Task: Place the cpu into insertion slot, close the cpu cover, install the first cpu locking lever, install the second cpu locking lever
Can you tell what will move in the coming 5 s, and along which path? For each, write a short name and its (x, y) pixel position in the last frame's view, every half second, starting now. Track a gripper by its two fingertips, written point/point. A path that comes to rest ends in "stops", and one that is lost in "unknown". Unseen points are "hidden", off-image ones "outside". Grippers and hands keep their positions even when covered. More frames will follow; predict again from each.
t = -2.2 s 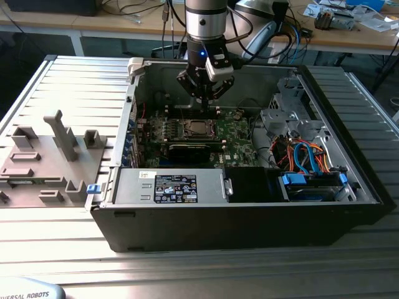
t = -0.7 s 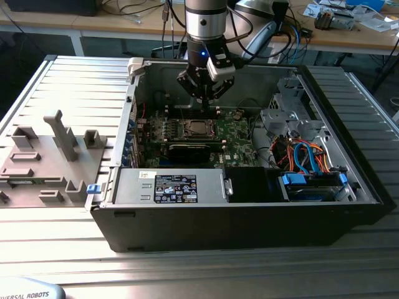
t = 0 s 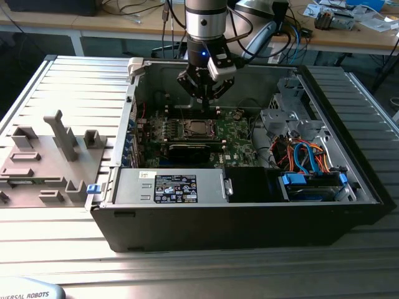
gripper: (206, 111)/(206, 111) (206, 111)/(206, 111) (206, 111)/(206, 111) (206, 110)/(206, 110) (206, 109)/(206, 109) (205, 108)/(205, 108) (204, 104)/(204, 104) stops

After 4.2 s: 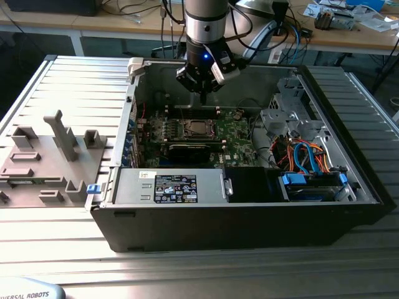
gripper: (203, 103)/(203, 103) (202, 103)/(202, 103) (201, 103)/(201, 103) (200, 103)/(200, 103) (199, 103)/(199, 103) (199, 103)/(199, 103) (198, 103)/(198, 103) (197, 103)/(197, 103) stops

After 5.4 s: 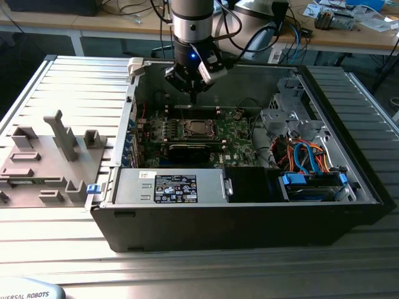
gripper: (194, 103)/(194, 103) (193, 103)/(193, 103) (192, 103)/(192, 103) (192, 103)/(192, 103) (191, 102)/(191, 102) (191, 102)/(191, 102) (191, 102)/(191, 102) (191, 102)/(191, 102) (190, 101)/(190, 101) (186, 101)/(185, 101) (181, 101)/(181, 101)

